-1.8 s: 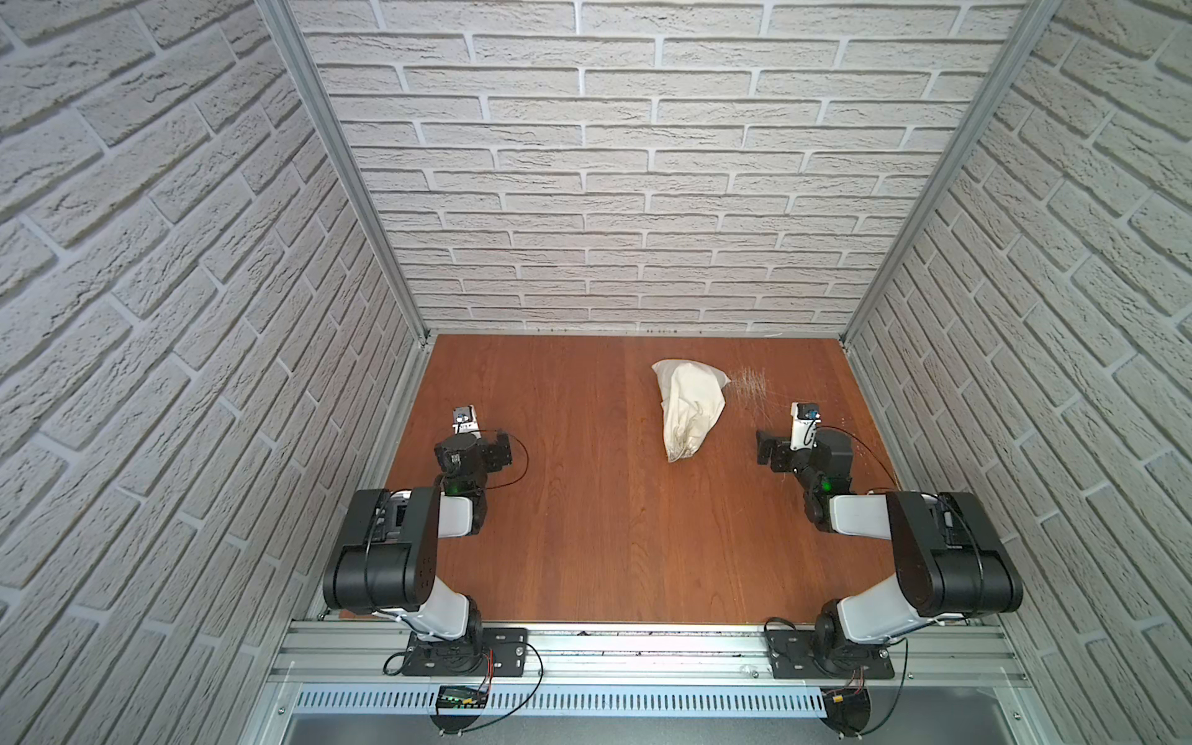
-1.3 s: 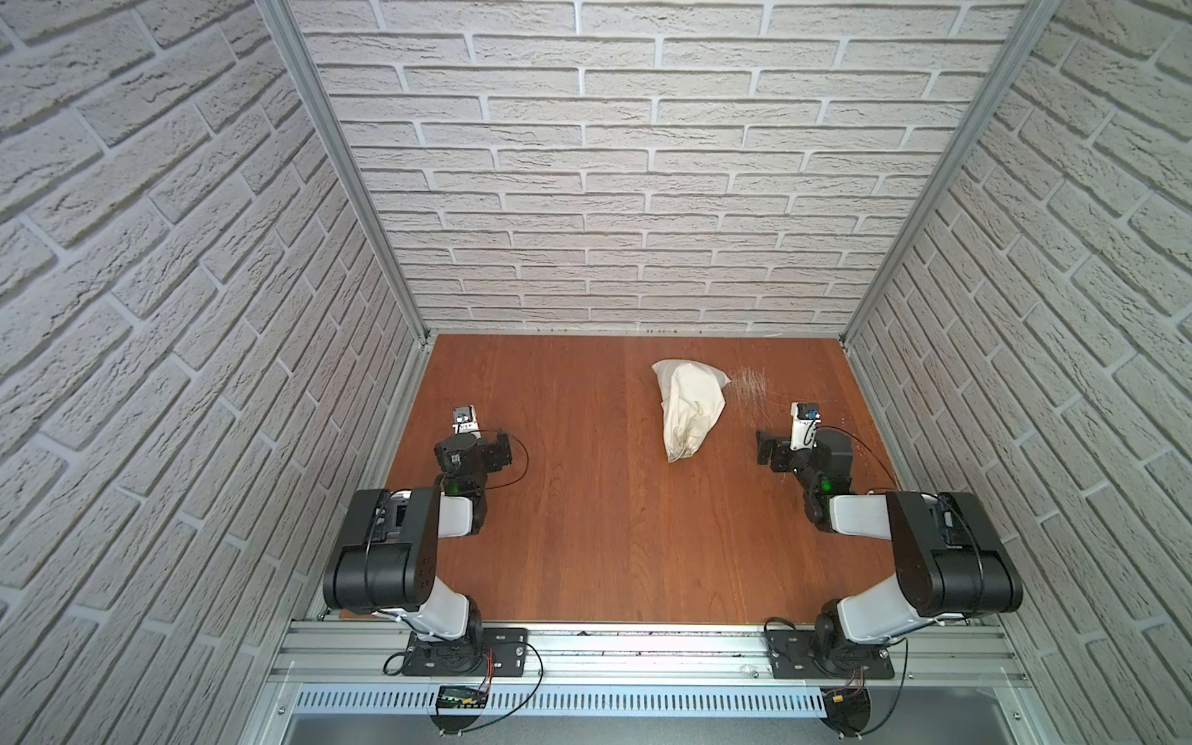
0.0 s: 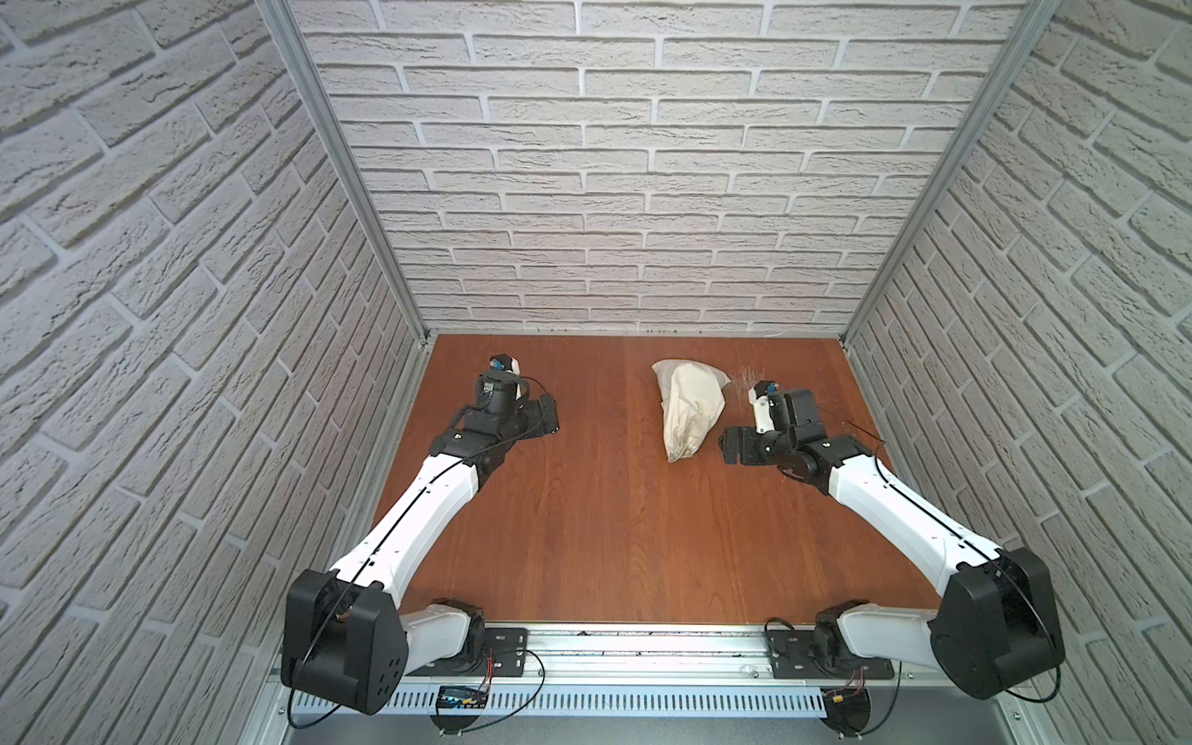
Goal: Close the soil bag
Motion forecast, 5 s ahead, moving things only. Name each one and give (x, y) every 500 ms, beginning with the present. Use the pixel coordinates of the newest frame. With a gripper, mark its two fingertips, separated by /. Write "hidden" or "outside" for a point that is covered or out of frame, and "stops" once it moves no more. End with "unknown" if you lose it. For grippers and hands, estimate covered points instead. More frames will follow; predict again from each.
robot's left gripper: (510, 413)/(554, 406) (544, 428)/(586, 425) (541, 441)/(583, 439) (541, 445)/(583, 443) (540, 449)/(582, 447) (540, 450)/(582, 448) (547, 449)/(587, 447) (596, 445)/(635, 451) (631, 432)/(670, 444) (640, 430)/(676, 443) (668, 429)/(670, 429)
robot's right gripper: (720, 442)/(763, 442) (707, 457)/(748, 452) (694, 459)/(731, 451) (679, 459)/(710, 451) (685, 452)/(711, 444) (690, 443)/(693, 443) (695, 412)/(697, 412) (692, 415)/(695, 415) (689, 424)/(691, 424) (688, 430)/(690, 430) (688, 434)/(690, 433)

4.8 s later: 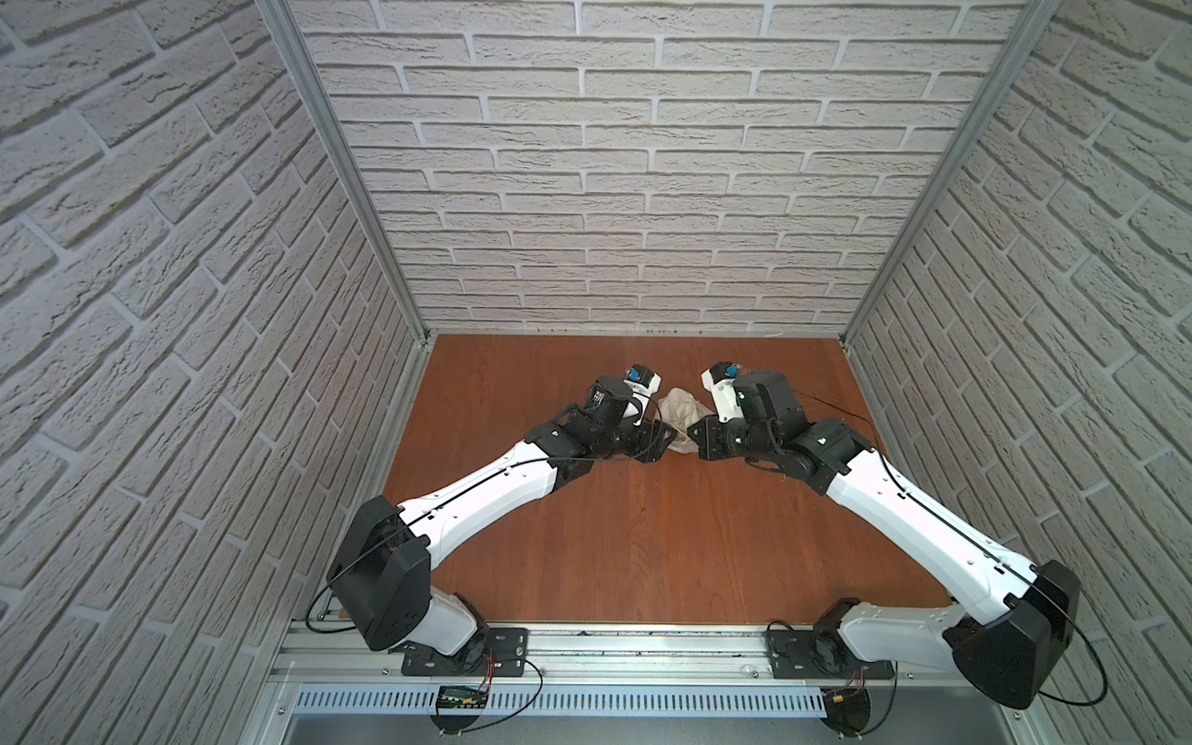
cream drawstring soil bag: (683, 417) (680, 425) (682, 429) (681, 433) (659, 444) (641, 453) (631, 460) (623, 463) (622, 464) (622, 467) (622, 474)
robot's left gripper: (651, 424)/(674, 432) (655, 423)/(656, 423) (658, 420)/(659, 420) (659, 422)/(660, 423) (641, 391)/(643, 391) (619, 394)/(620, 394) (616, 425)/(617, 425) (592, 421)/(593, 421) (592, 424)/(594, 425) (593, 426)/(595, 426) (591, 423)/(607, 427)
robot's right gripper: (688, 433)/(690, 432) (695, 429)/(725, 426) (677, 440)/(714, 434) (666, 425)/(703, 420) (698, 389)/(701, 388) (682, 395)/(684, 394) (673, 429)/(675, 429) (672, 432)/(693, 428) (630, 424)/(664, 416) (609, 423)/(645, 416) (637, 434)/(639, 434)

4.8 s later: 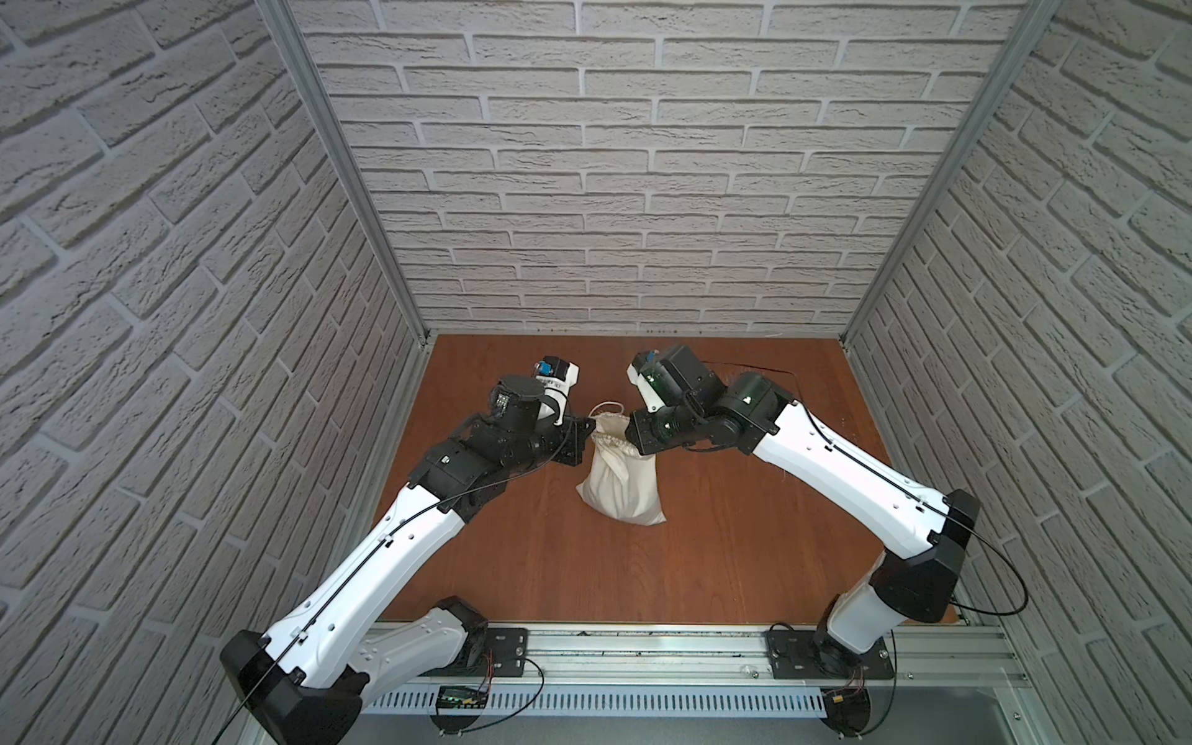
cream drawstring soil bag: (622, 473) (622, 474) (622, 473) (622, 471) (622, 473) (624, 463) (643, 466) (650, 467) (647, 472) (644, 472) (631, 460)
robot's left gripper: (594, 426)/(595, 426) (579, 411)/(617, 427) (597, 399)/(627, 419) (622, 411)/(623, 412) (608, 417)/(609, 417) (601, 405)/(602, 406) (588, 426)/(595, 427) (590, 444)/(634, 454) (638, 452)/(681, 471) (662, 437)/(662, 437) (636, 420)/(637, 421)
robot's right gripper: (629, 434)/(641, 431) (641, 435)/(644, 434) (636, 431)/(638, 430) (637, 433)/(641, 431) (629, 438)/(655, 430) (648, 411)/(650, 410) (682, 432)/(684, 431) (677, 435)/(679, 435) (664, 428)/(666, 428) (662, 426)/(664, 427) (694, 408)/(713, 412)

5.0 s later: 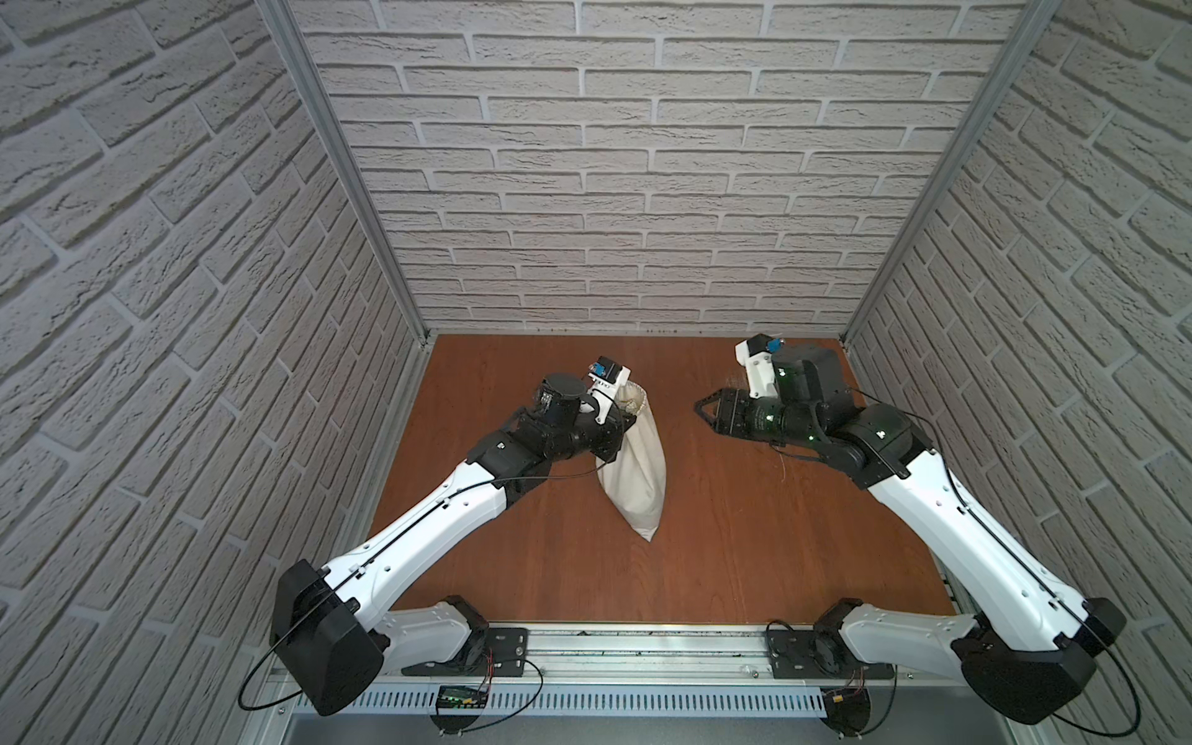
cream drawstring soil bag: (631, 460) (657, 460) (667, 460) (667, 461) (668, 462) (669, 462) (669, 462) (669, 462) (669, 462) (672, 456) (643, 466)
robot's left gripper: (636, 420)/(637, 421) (674, 422)/(675, 423) (682, 439)/(683, 440) (682, 440)/(682, 441) (647, 434)/(673, 470) (668, 436)/(696, 461) (670, 428)/(683, 438) (660, 423)/(678, 436) (676, 426)/(684, 433) (662, 425)/(663, 425) (641, 429)/(642, 429)
robot's right gripper: (694, 408)/(713, 412) (691, 412)/(720, 412) (689, 400)/(721, 397) (692, 405)/(716, 401) (693, 406)/(696, 406) (690, 400)/(692, 400) (690, 400)/(692, 400) (690, 399)/(692, 400) (690, 399)/(692, 400) (708, 391)/(710, 391) (701, 417)/(703, 418)

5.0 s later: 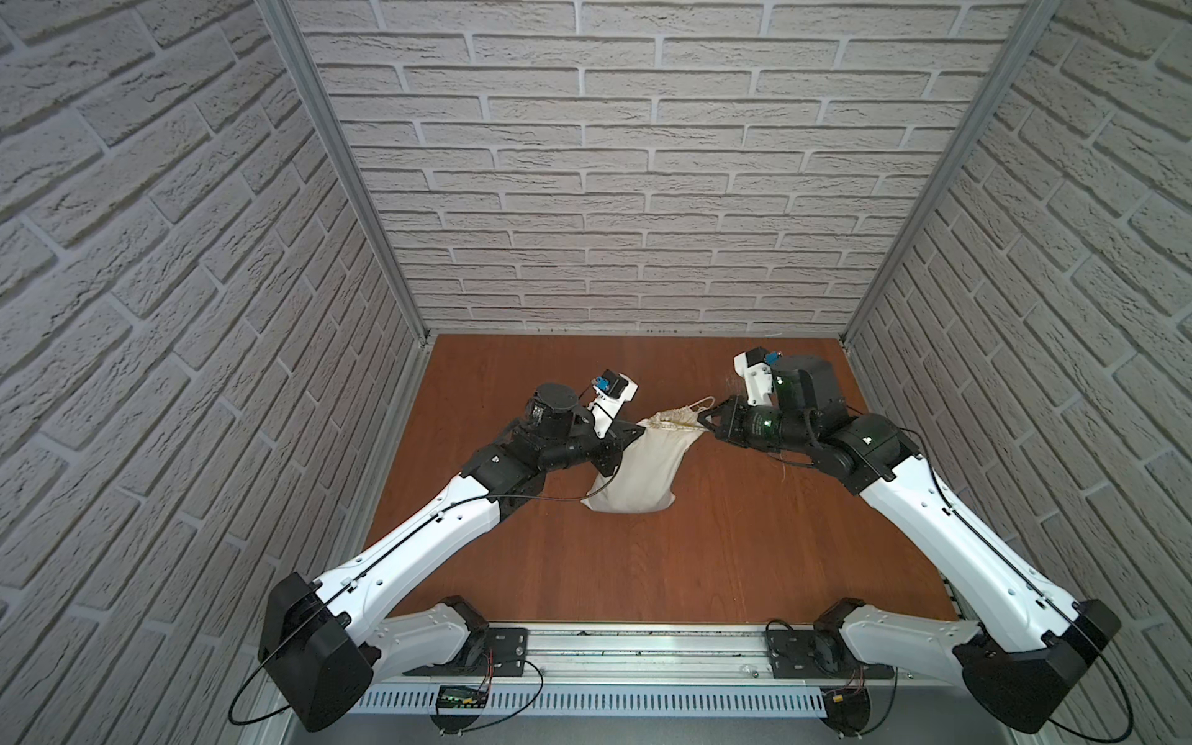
robot's left gripper: (641, 429)/(642, 429) (631, 438)/(631, 438) (632, 444)/(632, 444) (631, 444)/(632, 445) (633, 444)/(633, 445) (629, 441)/(630, 441) (636, 428)/(636, 429) (626, 416)/(644, 439) (635, 416)/(636, 417) (619, 405)/(633, 419) (626, 357)/(661, 390)
robot's right gripper: (701, 417)/(703, 418) (710, 410)/(732, 413) (699, 413)/(721, 410) (685, 444)/(706, 435) (665, 444)/(678, 432) (705, 427)/(706, 426) (718, 410)/(719, 409) (709, 405)/(711, 404) (723, 373)/(725, 372) (729, 364)/(731, 363) (704, 344)/(706, 343)

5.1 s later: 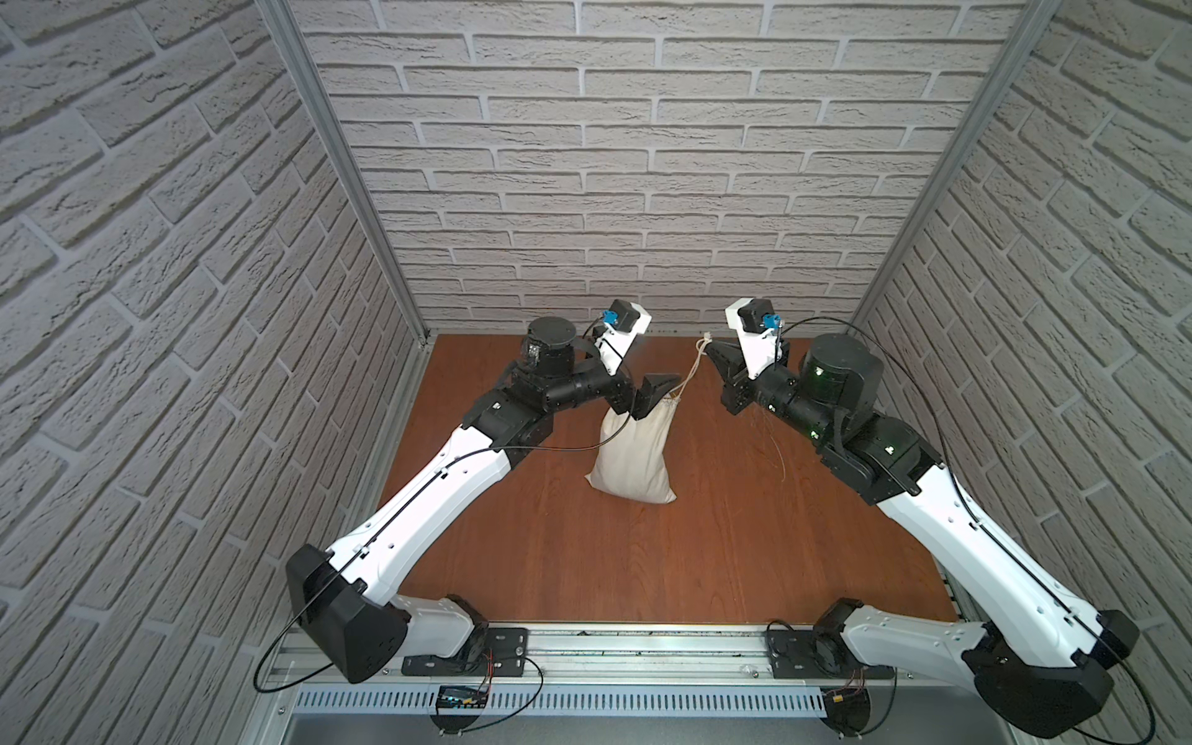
robot's left gripper: (648, 346)/(680, 383) (676, 371)/(699, 407) (682, 373)/(693, 391) (686, 384)/(688, 387) (683, 383)/(683, 383) (681, 375)/(681, 375) (677, 375)/(678, 376) (675, 374)/(676, 375) (673, 375)/(673, 376) (665, 386)/(666, 389) (658, 392)/(659, 394)
robot's right gripper: (703, 344)/(705, 343) (704, 341)/(706, 340) (700, 335)/(701, 334) (698, 334)/(700, 332) (697, 335)/(699, 334) (696, 334)/(699, 333) (699, 333)/(701, 332) (709, 330)/(711, 329) (718, 327)/(720, 326) (726, 316)/(729, 314) (725, 317)/(727, 316)

